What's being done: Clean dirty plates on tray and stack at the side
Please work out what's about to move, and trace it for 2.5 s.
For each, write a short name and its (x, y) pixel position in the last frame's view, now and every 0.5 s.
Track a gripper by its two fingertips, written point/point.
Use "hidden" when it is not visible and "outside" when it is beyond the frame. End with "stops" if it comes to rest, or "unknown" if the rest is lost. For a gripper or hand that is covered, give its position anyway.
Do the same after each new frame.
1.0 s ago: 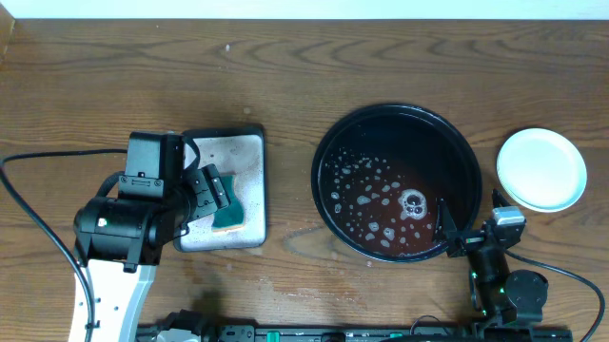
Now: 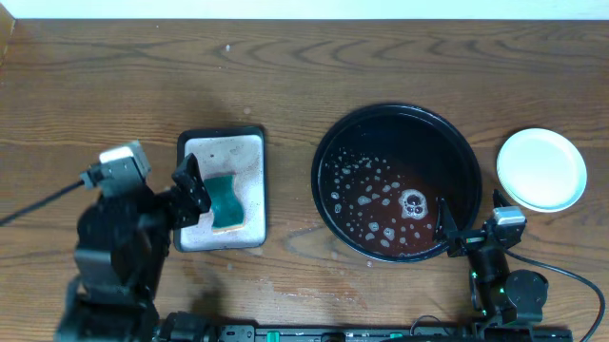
robot's left gripper: (142, 169)/(190, 156) (149, 196)/(192, 187) (164, 199)/(204, 191) stops

